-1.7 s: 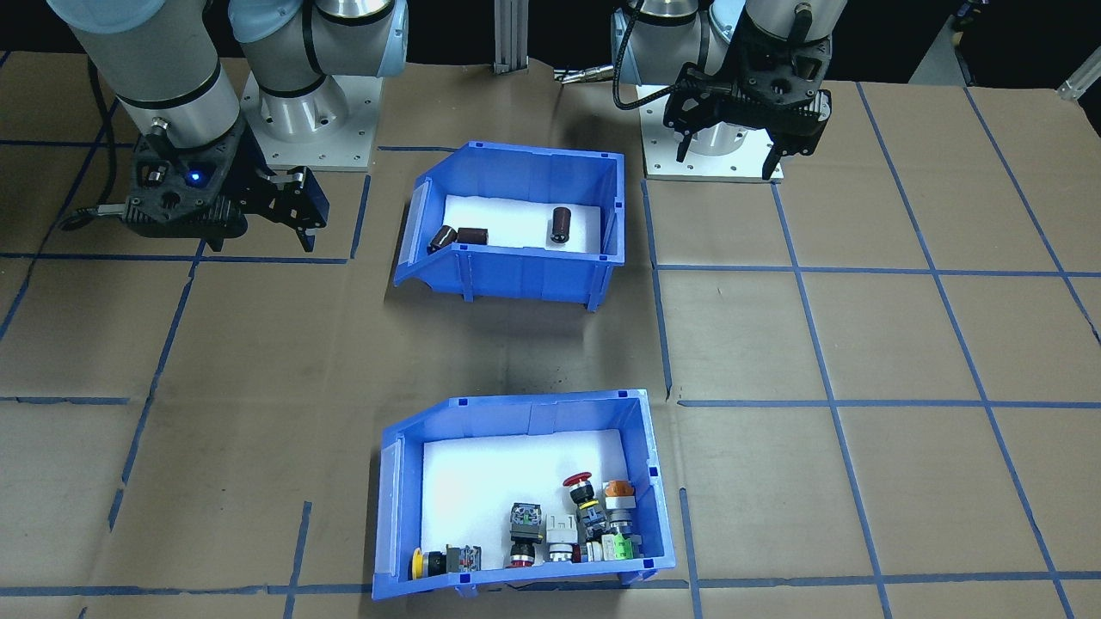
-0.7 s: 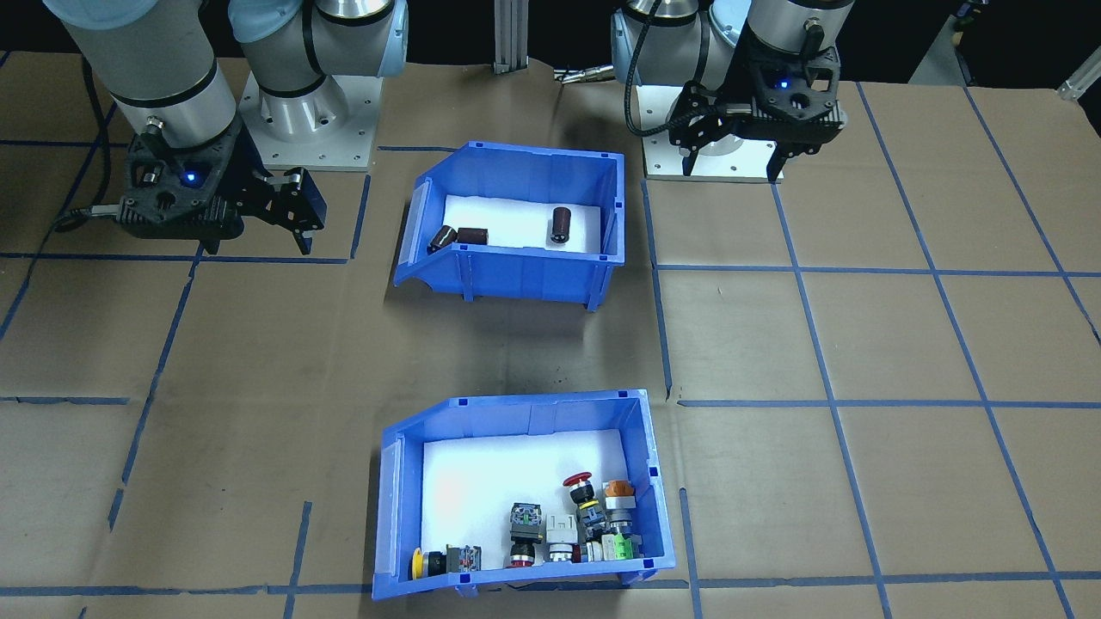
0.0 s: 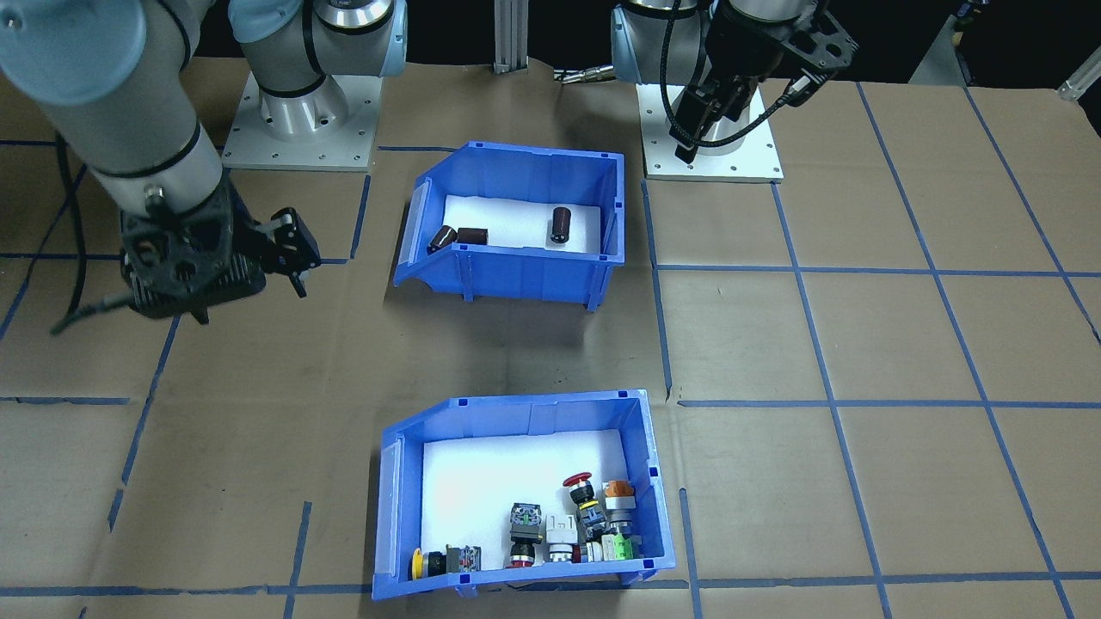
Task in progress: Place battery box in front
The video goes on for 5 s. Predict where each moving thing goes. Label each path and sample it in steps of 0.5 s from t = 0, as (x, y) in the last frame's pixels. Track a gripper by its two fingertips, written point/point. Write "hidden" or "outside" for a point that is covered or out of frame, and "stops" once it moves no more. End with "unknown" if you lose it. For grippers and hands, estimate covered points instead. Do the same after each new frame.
blue bin with black cylindrical batteries: (513, 225) (513, 225) (513, 225) (513, 225) (513, 225) (513, 225) (513, 224) (528, 235) (568, 264) (608, 293) (616, 338)
blue bin with push buttons: (521, 493) (521, 493) (521, 493) (521, 493) (521, 493) (521, 493) (520, 492) (475, 500) (361, 521) (248, 542) (165, 524)
left gripper: (203, 322)/(303, 294) (300, 394)/(364, 372) (396, 466)/(425, 449) (469, 489)/(480, 475) (522, 467)/(529, 452) (557, 449)/(562, 435) (555, 440)/(560, 431) (507, 444)/(513, 437) (388, 467)/(395, 461) (268, 491)/(278, 484) (174, 471)/(184, 464)
right gripper: (685, 160)/(719, 138) (635, 158)/(659, 140) (586, 156)/(598, 143) (559, 155)/(566, 144) (553, 156)/(560, 144) (547, 157)/(554, 146) (543, 158)/(550, 150) (553, 171)/(560, 166) (585, 203)/(593, 197) (618, 234)/(626, 229) (625, 280)/(634, 275)

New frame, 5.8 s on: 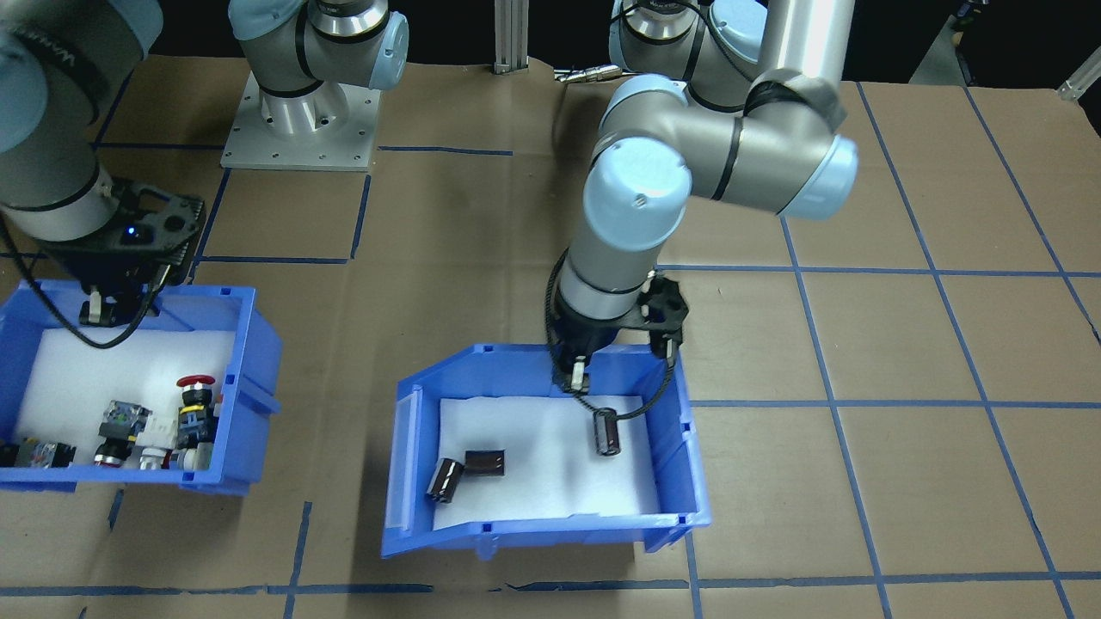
blue bin with black cylindrical batteries: (545, 451) (527, 467) (508, 483) stops
blue bin with push buttons: (120, 390) (142, 361) (164, 333) (208, 308) (257, 285) (307, 263) (365, 258) (423, 253) (441, 266) stops
left gripper: (95, 322)/(105, 318) (126, 293)/(135, 289) (157, 264)/(166, 260) (210, 240)/(218, 237) (268, 219)/(275, 215) (326, 198)/(333, 194) (383, 194)/(389, 191) (440, 191)/(445, 188) (462, 207)/(467, 202) (436, 218)/(443, 207) (396, 226)/(405, 209)
right gripper: (569, 389)/(578, 383) (555, 418)/(564, 411) (541, 446)/(550, 438) (587, 382)/(622, 373) (649, 295)/(716, 284) (707, 209)/(805, 198) (699, 165)/(793, 169) (691, 120)/(781, 140) stops

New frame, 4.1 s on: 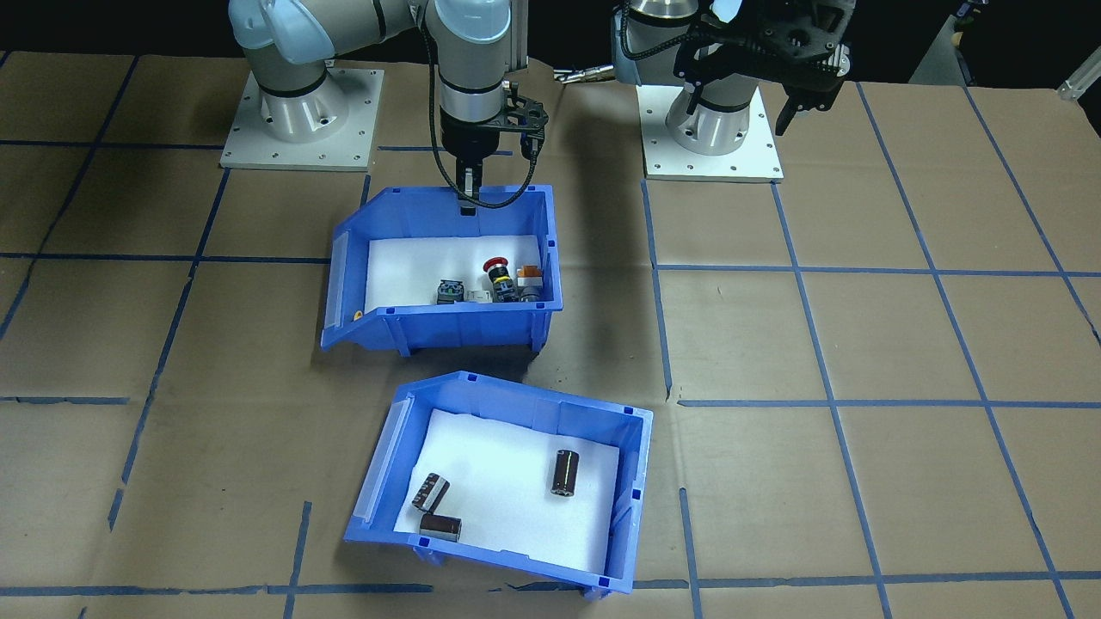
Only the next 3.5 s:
left gripper: (466, 212)/(471, 206) (426, 220)/(433, 208) (386, 228)/(395, 209) (329, 242)/(358, 225) (257, 261)/(323, 253) (189, 278)/(289, 280) (187, 273)/(286, 277) (185, 269)/(283, 273)

